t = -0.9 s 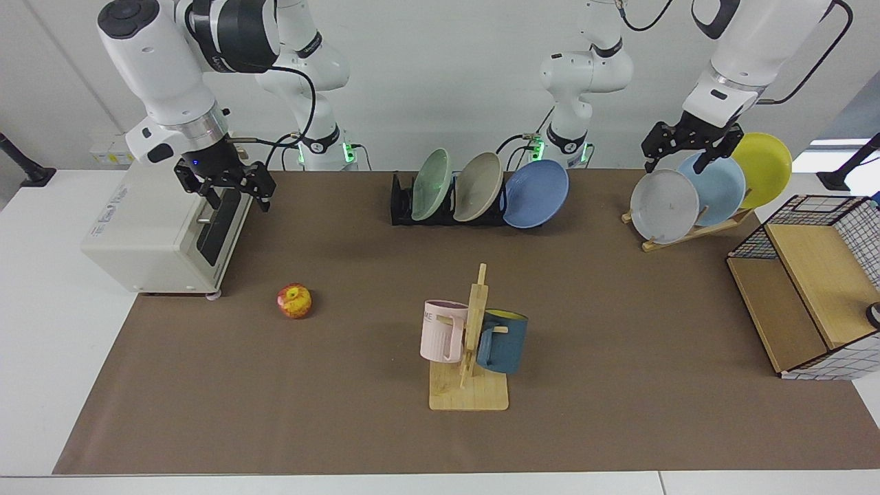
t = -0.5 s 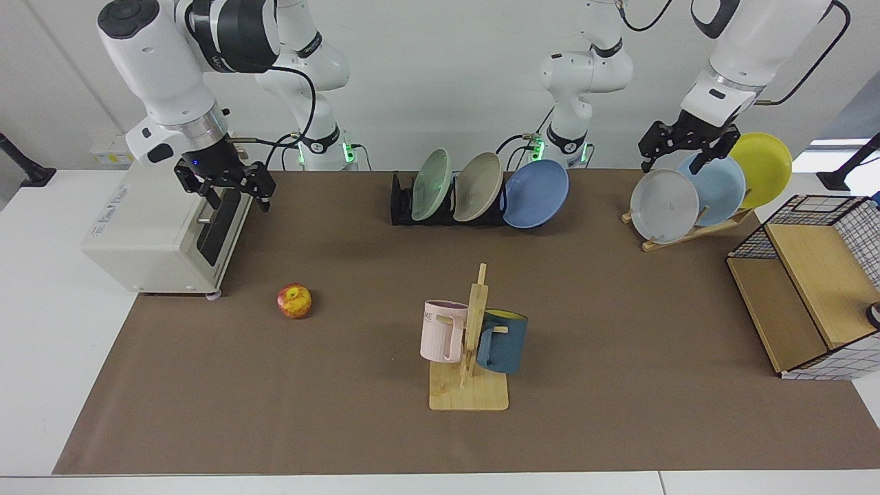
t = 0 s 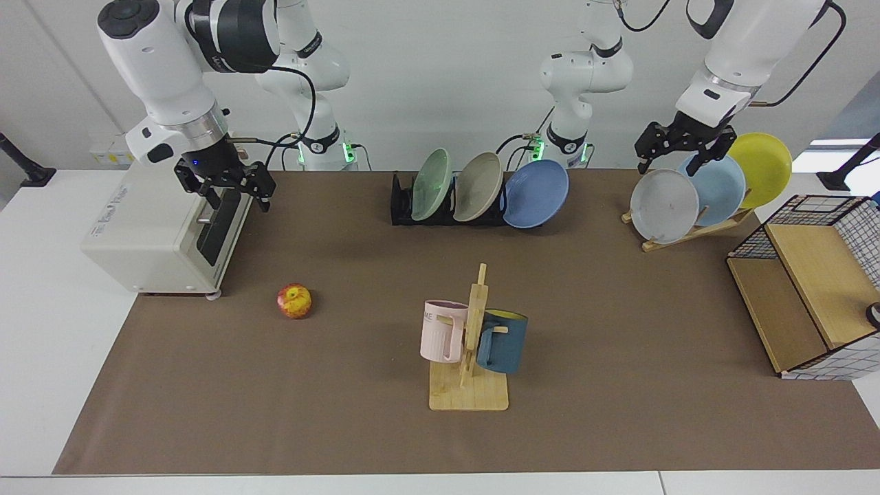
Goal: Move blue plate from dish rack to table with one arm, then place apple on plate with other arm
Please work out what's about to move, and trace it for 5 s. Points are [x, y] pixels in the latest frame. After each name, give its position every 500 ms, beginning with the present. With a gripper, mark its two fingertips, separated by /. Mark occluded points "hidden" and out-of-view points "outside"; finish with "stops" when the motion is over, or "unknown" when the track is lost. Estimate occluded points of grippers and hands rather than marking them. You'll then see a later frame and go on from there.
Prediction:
blue plate: [535, 194] [535, 194] [535, 194] [535, 194] [535, 194] [535, 194] [534, 194] [538, 189] [550, 195] [535, 241] [477, 272]
robot's left gripper: [642, 172]/[687, 174] [637, 173]/[682, 175] [631, 177]/[676, 179] [581, 177]/[625, 177] [548, 179]/[587, 175] [545, 191]/[581, 187] [555, 193]/[572, 191] [568, 185]/[570, 184] [579, 173]/[582, 172] [576, 232]/[579, 232] [508, 268]/[511, 267]
robot's right gripper: [220, 208]/[266, 210] [220, 208]/[266, 210] [220, 208]/[266, 210] [220, 208]/[266, 210] [220, 208]/[266, 210] [220, 208]/[266, 210] [220, 208]/[266, 210] [221, 207]/[267, 210] [248, 240]/[293, 241] [270, 297]/[311, 298] [276, 300]/[315, 301]

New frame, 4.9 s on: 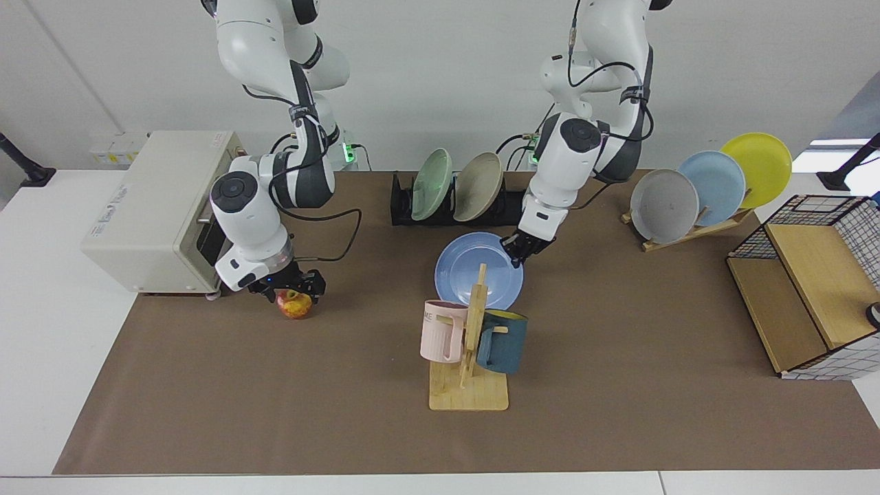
red-yellow apple: [294, 301] [294, 301] [294, 301] [301, 296] [344, 283] [420, 266] [458, 264] [465, 268] stops
robot's left gripper: [515, 266]/[517, 265] [495, 265]/[497, 265] [492, 267]/[513, 263] [532, 254]/[567, 245] [614, 206]/[656, 202] [643, 171]/[687, 172] [636, 176]/[680, 176] stops
robot's right gripper: [276, 301]/[315, 302] [277, 307]/[314, 307] [283, 309]/[312, 310] [283, 307]/[312, 307] [326, 294]/[356, 291] [411, 272]/[439, 271] [453, 272]/[480, 272] [448, 275]/[481, 276] [451, 266]/[490, 265] [354, 299]/[397, 294] [239, 310]/[286, 303]

